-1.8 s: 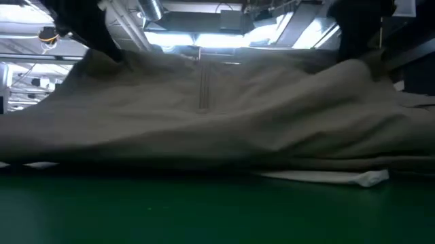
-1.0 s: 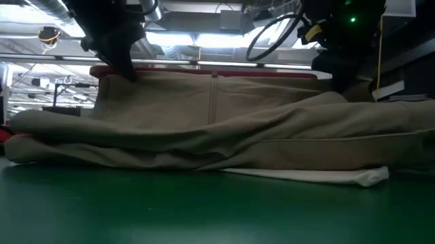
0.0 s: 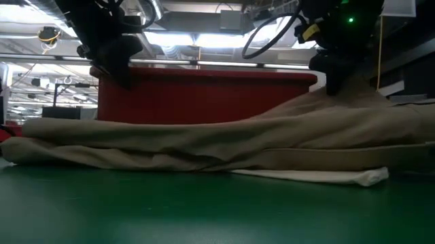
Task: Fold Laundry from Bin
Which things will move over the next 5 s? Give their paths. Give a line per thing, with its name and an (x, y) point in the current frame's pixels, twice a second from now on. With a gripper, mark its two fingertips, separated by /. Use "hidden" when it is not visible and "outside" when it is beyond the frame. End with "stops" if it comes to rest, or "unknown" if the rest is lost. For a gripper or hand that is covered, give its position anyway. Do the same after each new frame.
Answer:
khaki shorts: (241, 139) (238, 142) (239, 143) (241, 145) (241, 147) (241, 149) (241, 150) stops
folded white printed cloth: (272, 169) (272, 169) (272, 169) (272, 169) (272, 169) (272, 169) (272, 169) (273, 169) (274, 169) (277, 170) (282, 170)
left gripper: (126, 89)/(130, 85) (118, 95)/(122, 91) (92, 101)/(97, 98) (69, 137)/(75, 135) (107, 127)/(112, 124) (145, 116)/(150, 112) (168, 111)/(172, 108) (169, 116)/(174, 112) (170, 120)/(175, 117) (139, 135)/(145, 133) (106, 149)/(113, 147)
right gripper: (329, 96)/(335, 94) (326, 95)/(331, 94) (325, 113)/(330, 113) (351, 134)/(358, 136) (353, 129)/(360, 129) (356, 123)/(362, 123) (358, 117)/(364, 117) (359, 111)/(365, 111) (361, 105)/(367, 106) (387, 133)/(396, 135) (417, 163)/(428, 166)

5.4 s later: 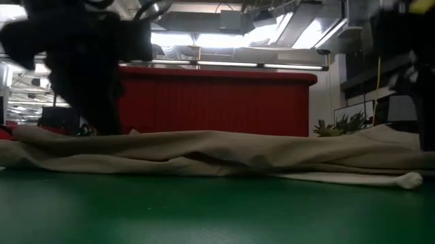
khaki shorts: (241, 152) (241, 152) (241, 155) (241, 155) (241, 155) (239, 156) (232, 157) (227, 158) (221, 159) (221, 160) (216, 162)
left gripper: (113, 141)/(119, 138) (194, 107)/(199, 102) (189, 149)/(197, 146) (174, 94)/(179, 90) (116, 85)/(122, 83) (75, 133)/(82, 130) (43, 153)/(53, 150) (58, 146)/(68, 141) (73, 140)/(84, 133) (30, 153)/(42, 148) (2, 161)/(11, 157)
right gripper: (423, 152)/(434, 156) (345, 110)/(351, 113) (324, 134)/(330, 137) (335, 132)/(342, 135) (330, 123)/(337, 126) (336, 132)/(343, 135) (346, 138)/(354, 141) (358, 134)/(366, 136) (369, 129)/(377, 131) (363, 135)/(371, 136) (348, 139)/(356, 139)

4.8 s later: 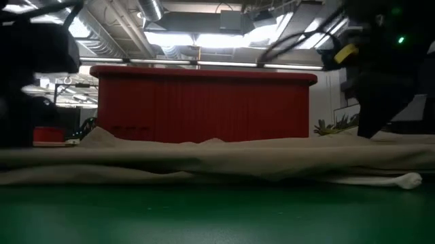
khaki shorts: (221, 160) (210, 164) (199, 174) (197, 176) (194, 174) (177, 161) (167, 147) (173, 155) (176, 160) stops
left gripper: (3, 161)/(17, 157) (1, 160)/(3, 156) (0, 151)/(0, 148) (0, 127)/(0, 127) (75, 107)/(104, 122) (160, 136)/(182, 130) (150, 119)/(167, 112) (150, 122)/(167, 115) (110, 95)/(134, 86) (76, 107)/(103, 101) (44, 129)/(71, 127)
right gripper: (360, 138)/(368, 139) (332, 140)/(339, 140) (303, 142)/(309, 142) (308, 121)/(315, 123) (363, 128)/(373, 130) (370, 153)/(382, 156) (364, 152)/(375, 155) (398, 161)/(410, 163) (370, 113)/(393, 112) outside outside

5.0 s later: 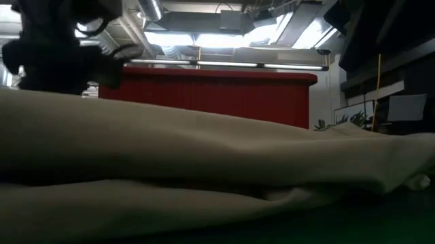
khaki shorts: (177, 163) (177, 165) (177, 167) (179, 165) (177, 149) (232, 132) (302, 115) (346, 112) (341, 130) (336, 140) (336, 138)
left gripper: (44, 129)/(71, 127) (34, 148)/(54, 145) (35, 148)/(43, 146) (37, 122)/(42, 120) (119, 34)/(125, 34) (198, 9)/(203, 11) (272, 3)/(275, 7) (309, 33)/(310, 38) (297, 78)/(297, 83) (295, 97)/(294, 102) (306, 90)/(304, 96)

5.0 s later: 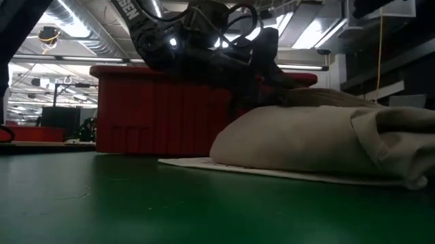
khaki shorts: (336, 138) (338, 137) (339, 136) (340, 136) (342, 137) (343, 139) (344, 141) (346, 144) (347, 146) (347, 146) (345, 150)
left gripper: (306, 90)/(304, 96) (306, 86)/(304, 93) (306, 82)/(304, 89) (306, 81)/(304, 87) (304, 73)/(299, 85) (304, 65)/(298, 82) (306, 62)/(300, 79) (305, 58)/(298, 73) (298, 71)/(290, 83) (283, 110)/(275, 119) (259, 149)/(253, 151)
right gripper: outside outside (353, 89)/(370, 88) (348, 101)/(359, 99) (355, 113)/(361, 111) (362, 115)/(368, 114) (364, 115)/(370, 114) (371, 115)/(377, 114) (363, 111)/(369, 110) (333, 101)/(339, 101) (336, 132)/(343, 132)

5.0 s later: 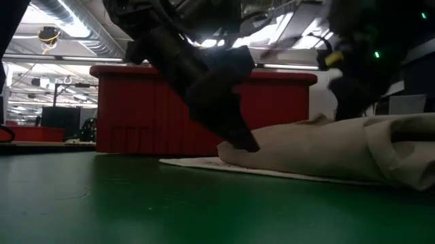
left gripper: (259, 149)/(253, 151) (256, 146)/(250, 149) (260, 113)/(254, 118) (256, 131)/(250, 135) (251, 149)/(247, 151) (264, 86)/(258, 93) (302, 0)/(292, 3) (327, 40)/(314, 51) (347, 72)/(332, 89) (344, 58)/(330, 77) (318, 75)/(306, 89)
right gripper: (336, 132)/(343, 132) (360, 144)/(367, 144) (317, 102)/(322, 102) (320, 124)/(326, 124) (323, 146)/(329, 146) (325, 113)/(331, 111) (357, 71)/(367, 73) outside outside outside outside

